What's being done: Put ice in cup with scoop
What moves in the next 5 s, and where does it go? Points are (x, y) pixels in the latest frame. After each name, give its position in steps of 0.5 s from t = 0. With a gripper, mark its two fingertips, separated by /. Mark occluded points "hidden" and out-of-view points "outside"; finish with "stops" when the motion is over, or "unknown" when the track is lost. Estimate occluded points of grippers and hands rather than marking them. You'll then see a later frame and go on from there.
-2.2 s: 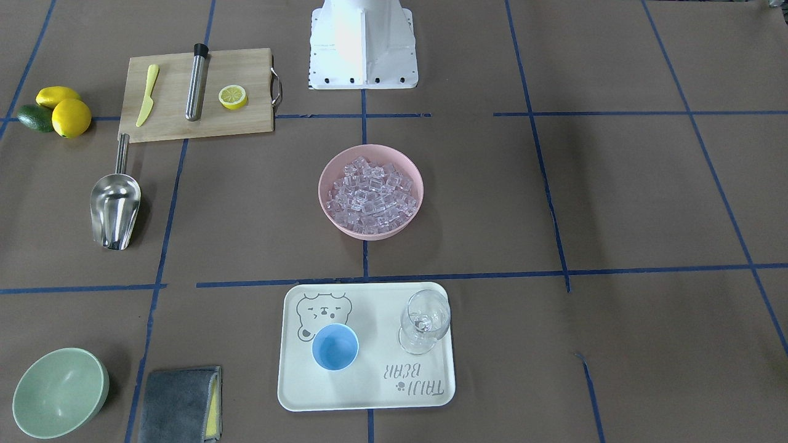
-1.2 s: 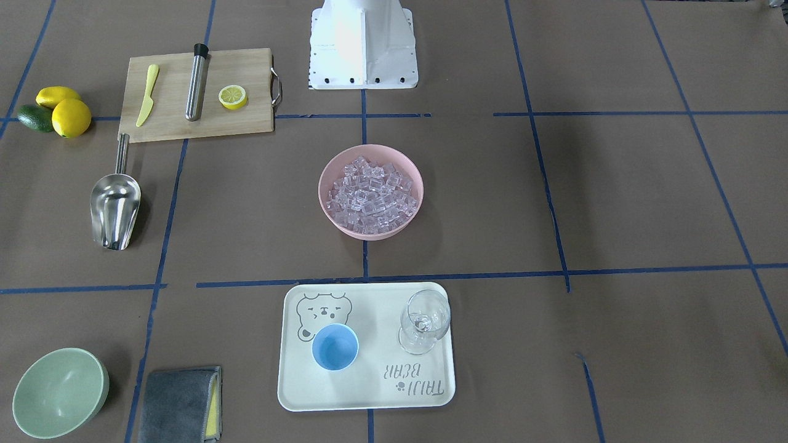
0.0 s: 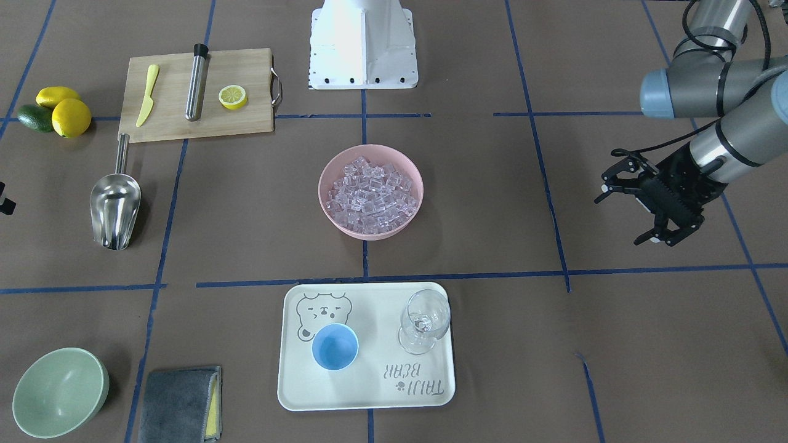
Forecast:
metal ice scoop: (116, 202) (116, 202) (116, 202) (116, 202) (116, 202) (114, 202) (113, 202) (106, 203) (88, 208) (77, 213) (72, 218)
robot's left gripper: (634, 242)/(598, 204) (561, 228)/(539, 185) (491, 212)/(481, 168) (485, 207)/(478, 164) (480, 206)/(479, 164) (479, 208)/(479, 167) stops
robot's right gripper: (14, 210)/outside (82, 188)/(34, 190) (113, 171)/(71, 171) (140, 166)/(99, 165) (148, 164)/(107, 162) (148, 161)/(110, 159) (143, 161)/(119, 160) (134, 160)/(125, 160) (119, 161)/(109, 163) (84, 175)/(73, 180) (84, 178)/(71, 183)

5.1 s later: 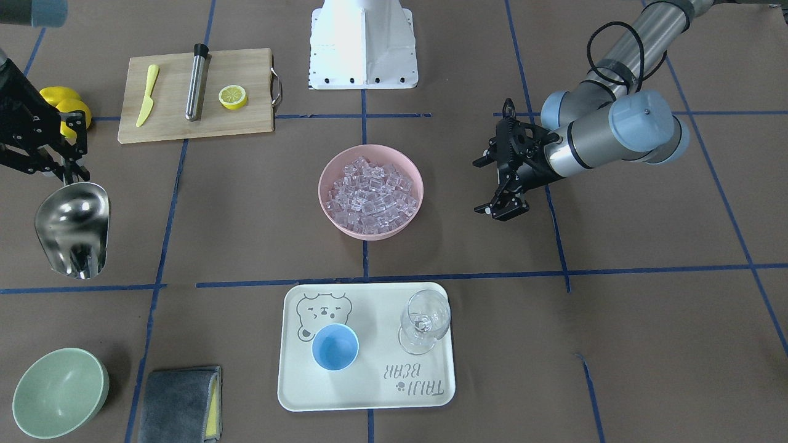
metal ice scoop: (71, 219) (115, 216) (158, 213) (198, 206) (227, 186) (242, 172) (264, 168) (287, 164) (303, 164) (310, 167) (313, 169)
robot's left gripper: (476, 211)/(475, 169) (476, 211)/(475, 169) (476, 211)/(475, 169) (471, 211)/(471, 170) (459, 219)/(454, 179) (438, 211)/(431, 172) (425, 206)/(419, 168) stops
robot's right gripper: (87, 179)/(74, 184) (110, 187)/(96, 192) (142, 185)/(129, 191) (153, 176)/(143, 184) (173, 162)/(165, 170) (182, 147)/(175, 155) (200, 147)/(195, 156) (219, 144)/(218, 153) (252, 146)/(252, 156) (260, 142)/(260, 153) (264, 144)/(264, 154)

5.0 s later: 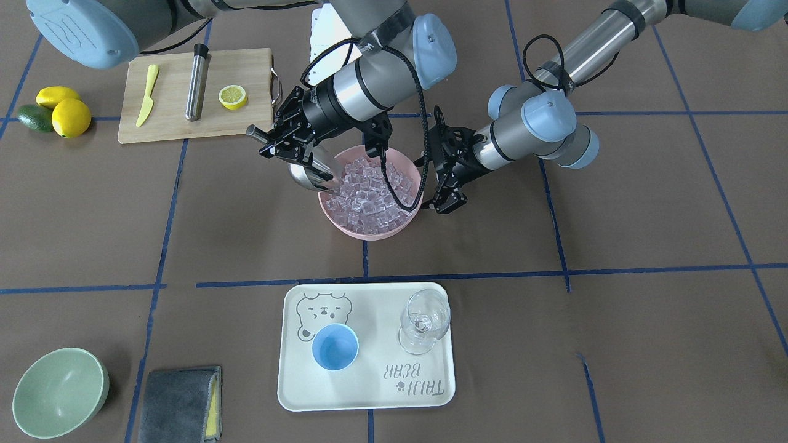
metal ice scoop: (313, 169) (318, 169) (327, 175) (333, 180) (333, 184) (334, 188) (337, 190) (338, 191) (330, 191) (322, 192) (291, 211)
pink bowl of ice: (371, 192) (369, 192) (366, 194) (363, 197) (360, 199) (357, 200) (357, 202) (360, 203) stops
portion of clear ice cubes: (356, 191) (356, 190) (359, 190) (363, 190) (364, 190) (363, 190) (363, 191) (359, 192) (346, 193) (334, 194) (302, 217)
robot's left gripper: (421, 208)/(415, 170) (422, 208)/(416, 170) (423, 210)/(417, 172) (424, 210)/(417, 172) (424, 211)/(418, 172) (425, 211)/(419, 173) (426, 213)/(420, 174) (427, 214)/(420, 175) (432, 217)/(425, 179) (452, 228)/(441, 188) (498, 252)/(476, 211)
robot's right gripper: (264, 144)/(264, 154) (270, 145)/(270, 155) (276, 158)/(276, 168) (279, 175)/(280, 184) (275, 186)/(276, 194) (279, 192)/(279, 201) (283, 197)/(283, 205) (288, 199)/(288, 208) (285, 198)/(285, 208) (271, 199)/(269, 209) (243, 210)/(240, 221)

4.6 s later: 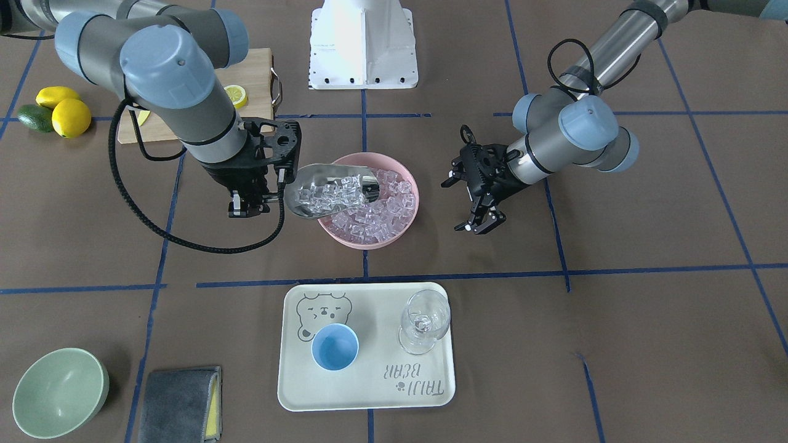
metal ice scoop: (321, 192) (287, 213) (257, 248) (245, 288) (245, 320) (258, 310) (270, 300) (273, 301) stops
portion of clear ice cubes: (332, 194) (299, 219) (271, 259) (258, 301) (257, 331) (273, 322) (289, 313) (299, 319) (308, 327) (317, 335) (325, 343)
robot's left gripper: (455, 229)/(443, 190) (506, 255)/(482, 215) (626, 284)/(583, 247) (751, 280)/(691, 251) outside/(749, 247) outside/(777, 238) outside/(779, 231) stops
robot's right gripper: (268, 199)/(267, 210) (238, 212)/(235, 223) (204, 229)/(197, 239) (199, 257)/(190, 267) (201, 275)/(191, 284) (219, 259)/(209, 268) (220, 241)/(211, 250) (228, 238)/(218, 247) (223, 242)/(213, 250) (227, 245)/(217, 254) (227, 247)/(217, 256)

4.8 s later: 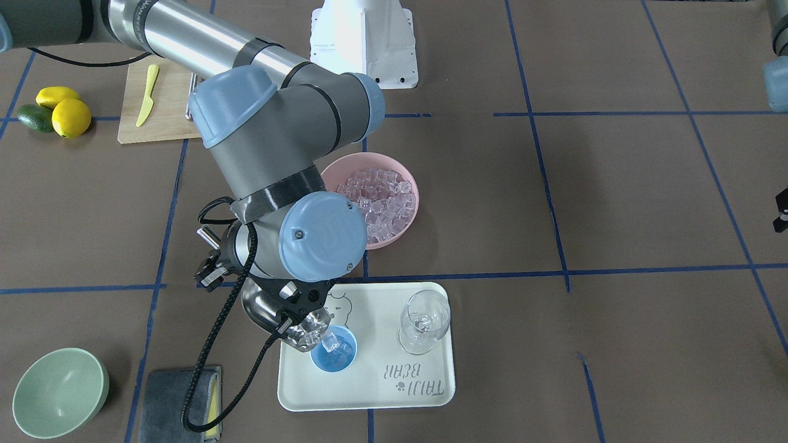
metal ice scoop: (280, 305) (276, 302) (268, 298) (194, 282) (119, 267) (69, 251) (39, 237) (66, 228) (78, 220) (82, 217) (84, 215)
robot's left gripper: outside/(778, 230) outside/(778, 230) outside/(778, 230) outside/(778, 229) outside/(773, 221) outside/(785, 202) outside stops
robot's right gripper: (228, 246)/(217, 255) (226, 247)/(216, 256) (218, 241)/(208, 251) (170, 227)/(159, 236) (109, 207)/(95, 212) (79, 184)/(65, 186) (54, 191)/(42, 193) (97, 185)/(86, 185) (113, 177)/(103, 176) (107, 169)/(97, 169) (117, 166)/(88, 165)

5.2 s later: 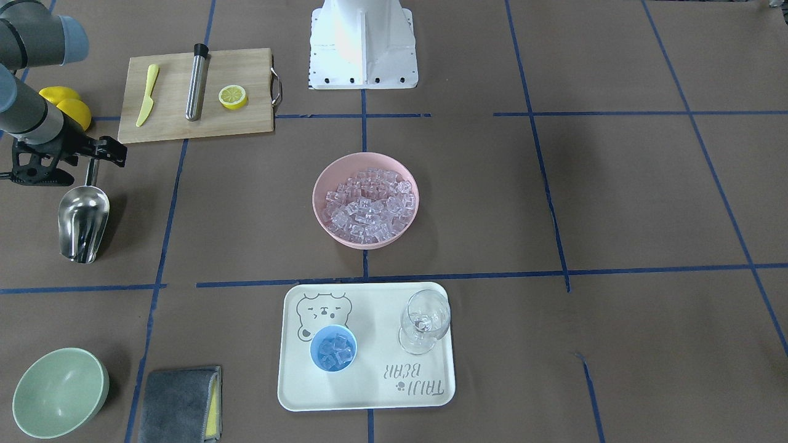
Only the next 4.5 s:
robot's right gripper: (122, 163)/(79, 163) (66, 172)/(15, 177) outside outside outside outside outside outside outside outside

